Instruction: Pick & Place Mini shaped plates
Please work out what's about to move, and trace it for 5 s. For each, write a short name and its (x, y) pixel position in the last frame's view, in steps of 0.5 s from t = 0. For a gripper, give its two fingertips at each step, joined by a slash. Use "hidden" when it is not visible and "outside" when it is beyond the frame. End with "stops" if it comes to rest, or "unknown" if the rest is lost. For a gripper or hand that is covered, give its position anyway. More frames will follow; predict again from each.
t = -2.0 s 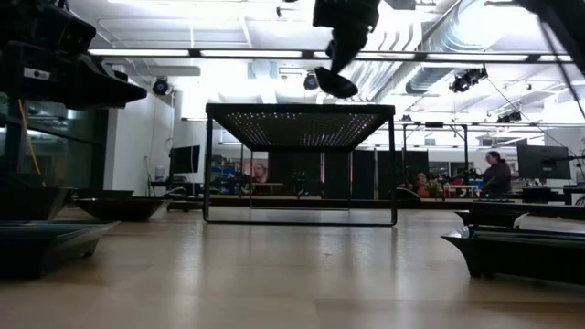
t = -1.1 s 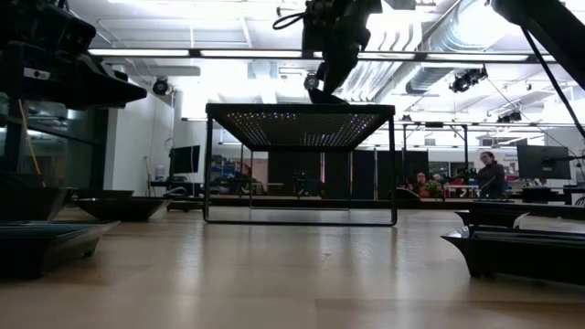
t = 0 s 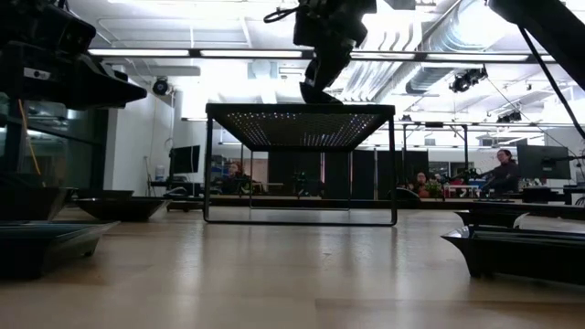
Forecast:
black square mini plate: (491, 219) (491, 219) (491, 219) (491, 219) (491, 219) (491, 219) (491, 219) (491, 219) (491, 219) (495, 219) (480, 179)
robot's right gripper: (314, 94)/(314, 94) (317, 100)/(317, 100) (318, 100)/(317, 101) (325, 101)/(324, 103) (373, 84)/(373, 88) (426, 127)/(428, 130) (487, 196)/(489, 198) (484, 210)/(486, 214) (494, 218)/(495, 222) (495, 221)/(495, 221) (493, 204)/(493, 204)

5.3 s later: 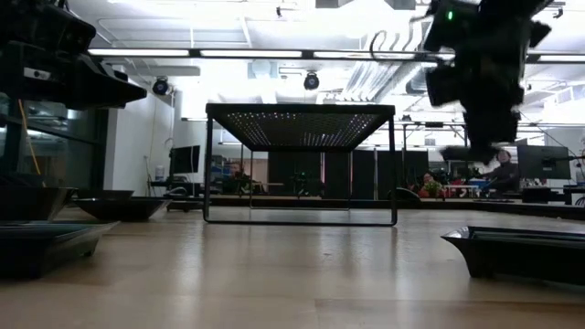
black square mini plate: (471, 154) (418, 62) (362, 24) (326, 49) (311, 76) (302, 93) (296, 102) stops
robot's right gripper: (472, 155)/(472, 156) (411, 65)/(411, 66) (361, 20)/(361, 21) (320, 62)/(320, 63) (308, 89)/(309, 90) (306, 90)/(306, 91) (303, 94)/(307, 99) (337, 69)/(341, 79) (468, 34)/(466, 46) (561, 99)/(552, 114) (539, 209)/(531, 218)

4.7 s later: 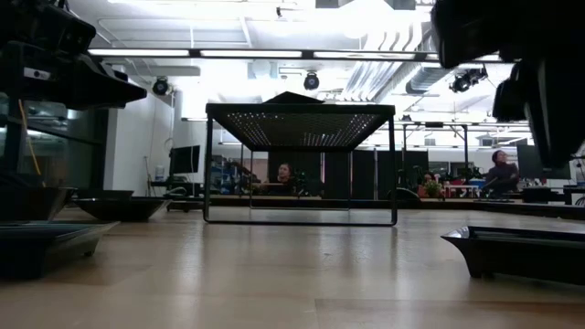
black square mini plate: (528, 255) (528, 255) (528, 255) (530, 255) (539, 254) (456, 169) (351, 63) (289, 17) (293, 59) (292, 78) (291, 80)
robot's right gripper: (565, 154)/(556, 166) (532, 225)/(525, 233) (514, 244)/(509, 250) (530, 258)/(522, 263) (525, 261)/(523, 262) (471, 157)/(470, 160) outside (278, 29)/(279, 31) (295, 70)/(296, 71) (304, 88)/(305, 89) (303, 85)/(304, 86)

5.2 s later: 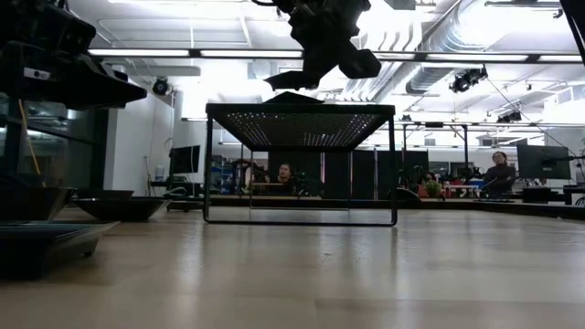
black square mini plate: (292, 80) (294, 82) (290, 91) (289, 89) (290, 98) stops
robot's right gripper: (303, 85)/(304, 86) (305, 87)/(306, 87) (302, 93)/(303, 94) (300, 92)/(301, 93) (296, 90)/(305, 96) (298, 89)/(307, 96) (334, 69)/(342, 76) (382, 50)/(389, 56) (435, 45)/(439, 53) (457, 76)/(441, 99) (360, 117)/(332, 134)

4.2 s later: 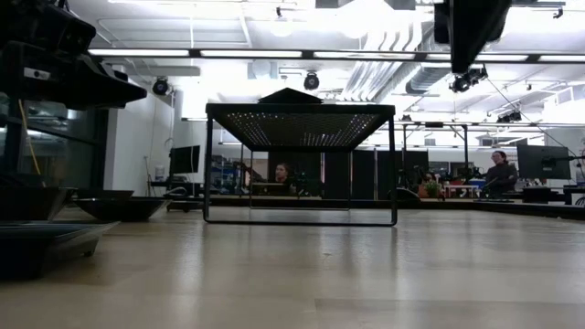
robot's right gripper: (458, 60)/(457, 72) (426, 112)/(404, 132) (251, 118)/(235, 128) (8, 174)/(35, 161) (24, 186)/(49, 171) (66, 189)/(102, 196) (68, 211)/(109, 226) (92, 218)/(128, 233) (64, 203)/(104, 222) (62, 220)/(102, 237) (57, 224)/(97, 240)

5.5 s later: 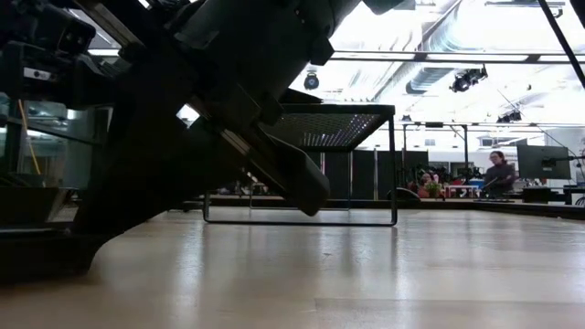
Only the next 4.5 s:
black square mini plate: (33, 254) (36, 254) (53, 236) (73, 212) (157, 147) (279, 65) (317, 46) (307, 48) (292, 69) (286, 76)
robot's right gripper: (73, 233)/(81, 235) (74, 233)/(75, 233) (70, 220)/(70, 220) (120, 181)/(120, 181) (201, 109)/(201, 109) (299, 53)/(299, 53) (337, 34)/(337, 34) (321, 37)/(321, 37) (304, 60)/(304, 60) (298, 67)/(298, 67)

